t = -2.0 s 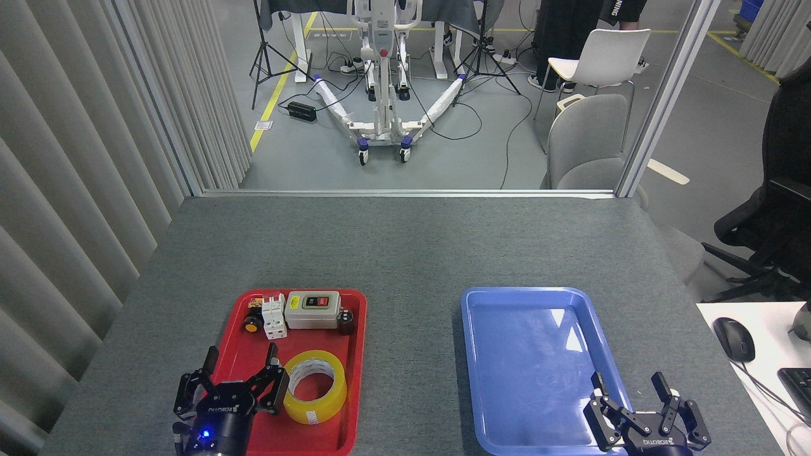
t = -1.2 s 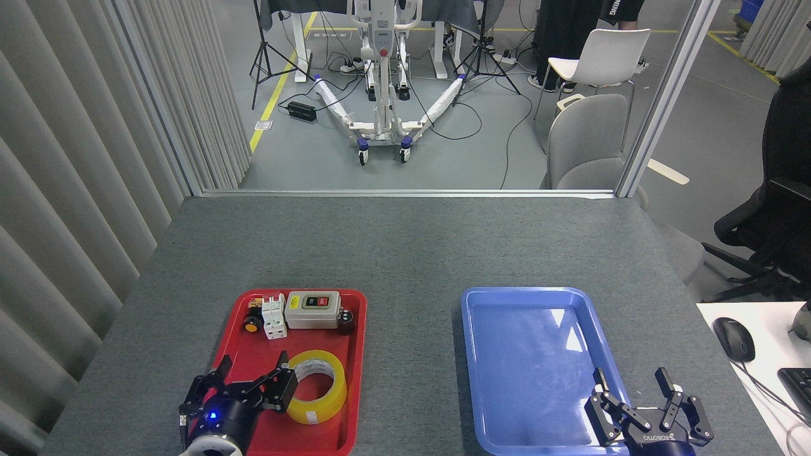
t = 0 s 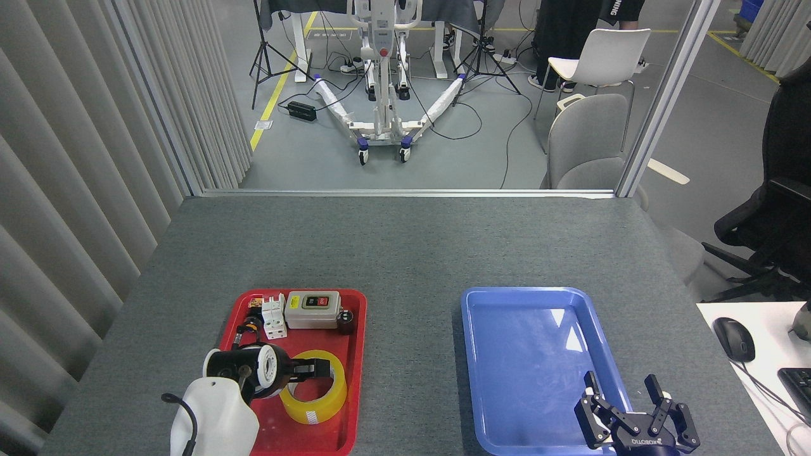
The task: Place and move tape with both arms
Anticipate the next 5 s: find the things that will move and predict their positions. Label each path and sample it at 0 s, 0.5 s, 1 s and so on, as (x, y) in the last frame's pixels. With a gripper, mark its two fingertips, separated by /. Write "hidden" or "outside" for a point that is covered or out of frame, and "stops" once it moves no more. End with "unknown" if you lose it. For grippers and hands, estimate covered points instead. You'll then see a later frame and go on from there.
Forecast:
yellow tape roll: (314, 386) (314, 386) (314, 386) (325, 383) (337, 376) (387, 404) (432, 430) (438, 436) stops
robot's left gripper: (268, 371)/(318, 367) (270, 389)/(319, 388) (287, 384)/(309, 385) (302, 385)/(302, 385) (317, 375)/(317, 375) (390, 405)/(390, 405) (428, 449)/(428, 449) outside stops
robot's right gripper: (647, 378)/(589, 375) (645, 378)/(587, 375) (643, 379)/(585, 376) (642, 381)/(585, 378) (637, 382)/(579, 379) (633, 377)/(575, 375) (575, 373)/(527, 393) (547, 404)/(530, 447) (479, 411)/(465, 453) (458, 411)/(449, 436) (447, 421)/(443, 431)

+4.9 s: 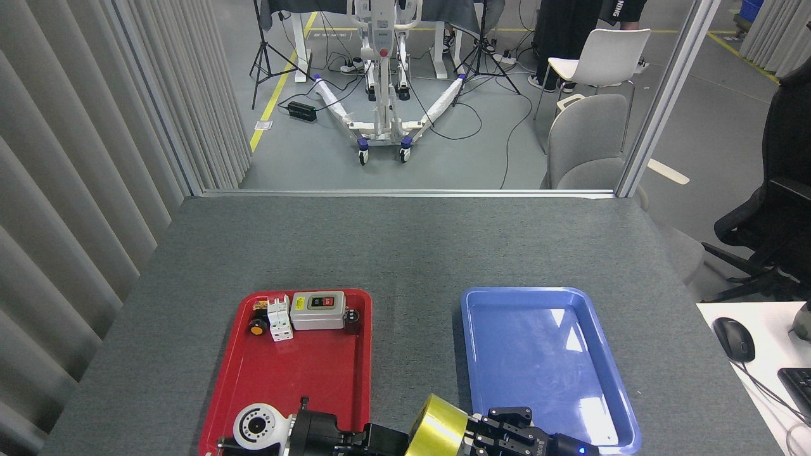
yellow tape roll: (435, 437) (426, 438) (424, 437) (438, 426) (489, 397) (561, 370) (578, 362) (557, 358) (553, 356) (537, 345) (537, 345)
robot's left gripper: outside outside outside/(416, 440) (385, 449)/(400, 428) (250, 323)/(253, 294) (223, 297)/(233, 277) (285, 319)/(327, 315) (249, 340)/(303, 338) (228, 334)/(281, 325) (233, 327)/(287, 319) (224, 325)/(279, 319)
robot's right gripper: (450, 421)/(445, 432) (440, 424)/(437, 431) (438, 424)/(436, 429) (439, 424)/(437, 429) (514, 379)/(511, 382) (618, 369)/(602, 370) (624, 366)/(607, 365) (594, 368)/(578, 366) (592, 370)/(575, 368) (592, 366)/(573, 363) (588, 357)/(565, 355)

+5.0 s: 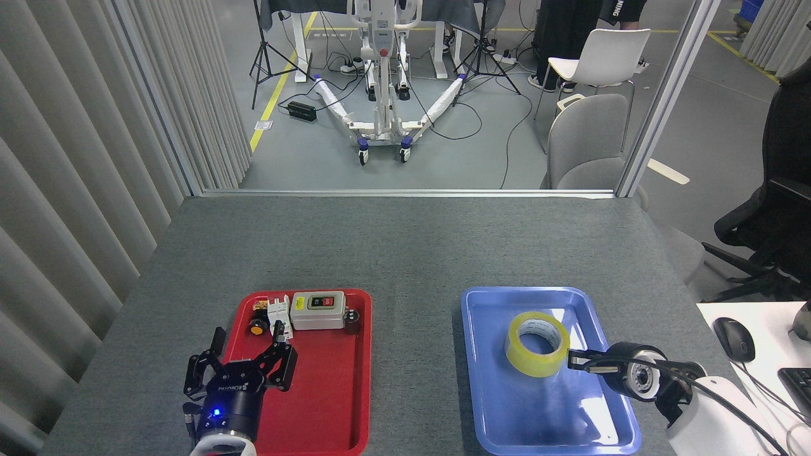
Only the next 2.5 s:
robot's right gripper: (589, 358)/(565, 356) (612, 318)/(563, 323) (644, 331)/(589, 336) (651, 352)/(594, 358) (643, 359)/(587, 360) (640, 352)/(585, 352)

